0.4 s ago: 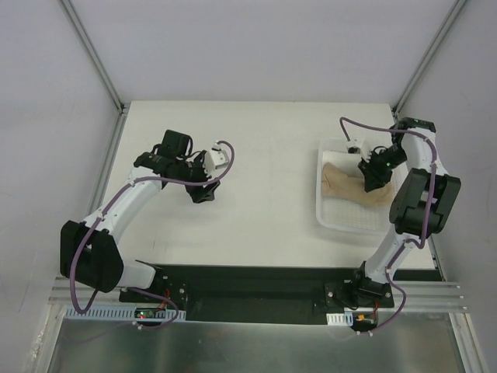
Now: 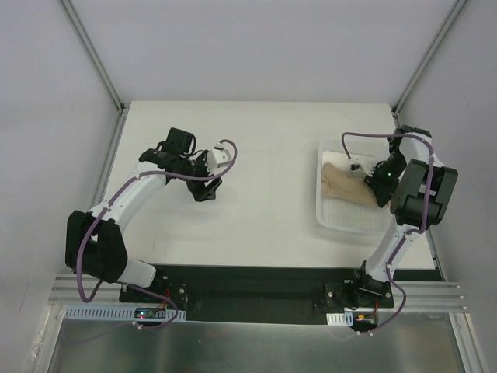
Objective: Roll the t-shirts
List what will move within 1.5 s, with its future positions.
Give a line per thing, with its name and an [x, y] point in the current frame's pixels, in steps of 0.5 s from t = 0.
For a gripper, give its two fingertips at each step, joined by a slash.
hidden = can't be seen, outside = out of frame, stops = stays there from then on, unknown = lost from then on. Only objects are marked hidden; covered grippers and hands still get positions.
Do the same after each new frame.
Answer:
robot's right gripper: [381, 206]/[381, 205] [381, 192]/[381, 192] [379, 178]/[379, 178] [365, 181]/[381, 166]

